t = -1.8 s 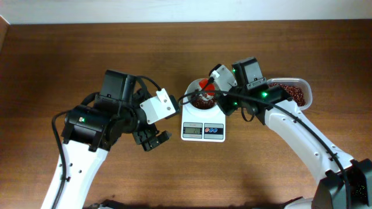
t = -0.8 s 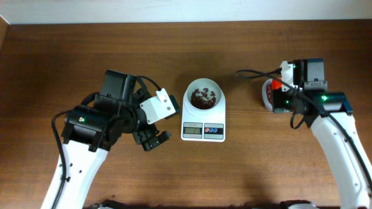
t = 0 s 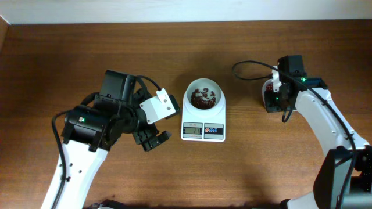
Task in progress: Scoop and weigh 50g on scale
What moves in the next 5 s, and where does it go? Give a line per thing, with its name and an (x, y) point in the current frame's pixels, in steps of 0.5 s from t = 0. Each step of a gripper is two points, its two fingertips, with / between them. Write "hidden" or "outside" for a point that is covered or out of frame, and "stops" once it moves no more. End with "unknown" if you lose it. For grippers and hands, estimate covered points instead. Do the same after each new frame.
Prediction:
red measuring scoop: hidden hidden (287, 101) (288, 100) (290, 97) (299, 98) (306, 98) (303, 99) (300, 100) stops
robot's right gripper: (275, 104)/(275, 104) (282, 103)/(282, 103) (286, 104)/(286, 104) (287, 102)/(287, 102) (293, 100)/(293, 101) (302, 102)/(302, 102) (308, 102)/(308, 102) (293, 104)/(293, 104) (295, 104)/(295, 104) (299, 103)/(299, 103) (298, 103)/(298, 103)

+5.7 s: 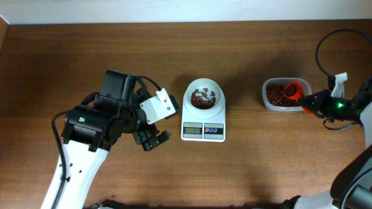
red measuring scoop: (298, 96) (299, 96) (302, 94) (290, 91) (255, 91) (231, 94) (216, 95) (208, 95) (208, 95) (209, 93) (211, 90)
robot's right gripper: (300, 100)/(300, 100) (300, 100)/(300, 100) (307, 101)/(307, 101) (299, 95)/(299, 95) (259, 95)/(259, 95) (237, 99)/(237, 99) (218, 98)/(218, 98) (214, 100)/(214, 100) (214, 100)/(214, 100) (215, 98)/(215, 98) (219, 93)/(219, 93)

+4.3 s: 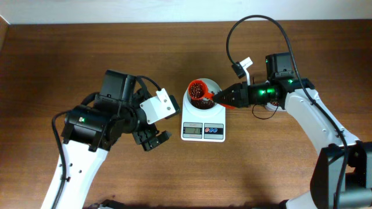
robot's right gripper: (214, 99)/(214, 99) (216, 94)/(217, 94) (222, 93)/(222, 93) (220, 98)/(220, 98) stops

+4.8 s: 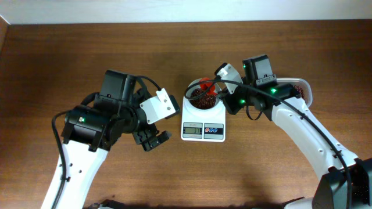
red measuring scoop: (213, 91) (213, 90) (212, 89) (212, 89) (245, 74) (285, 86) (296, 97) (298, 97) (292, 97) (288, 97) (292, 97)
robot's right gripper: (218, 96)/(218, 96) (217, 97)/(218, 96) (219, 96)/(219, 96) (219, 95)/(219, 95) (245, 82)/(245, 82) (292, 96)/(292, 96) (299, 99)/(300, 99) (299, 102)/(299, 102) (288, 101)/(289, 101) (285, 102)/(285, 102) (294, 103)/(294, 103)

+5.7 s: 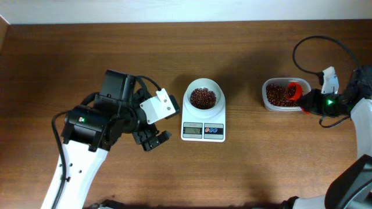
red measuring scoop: (298, 96) (298, 96) (295, 95) (279, 91) (235, 88) (213, 89) (213, 89) (212, 89) stops
robot's right gripper: (299, 101)/(299, 101) (299, 102)/(299, 102) (297, 100)/(297, 101) (288, 95)/(288, 95) (239, 93)/(240, 93) (219, 94)/(220, 94) (221, 94)/(221, 94) (221, 95)/(221, 95) (218, 95)/(218, 95) stops

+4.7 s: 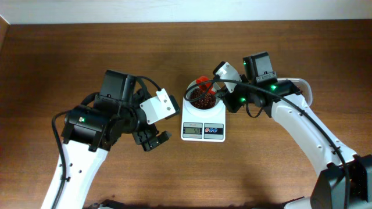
red measuring scoop: (210, 88) (210, 88) (209, 89) (210, 88) (248, 87) (296, 89) (300, 88) (292, 87) (275, 87) (248, 89) (223, 92)
robot's right gripper: (217, 94)/(217, 94) (217, 95)/(217, 94) (217, 95)/(217, 94) (214, 96)/(214, 96) (254, 88)/(254, 88) (299, 100)/(299, 100) (300, 93)/(301, 93) (294, 93)/(294, 93) (273, 94)/(274, 94) (262, 94)/(262, 94) (225, 98)/(225, 98)

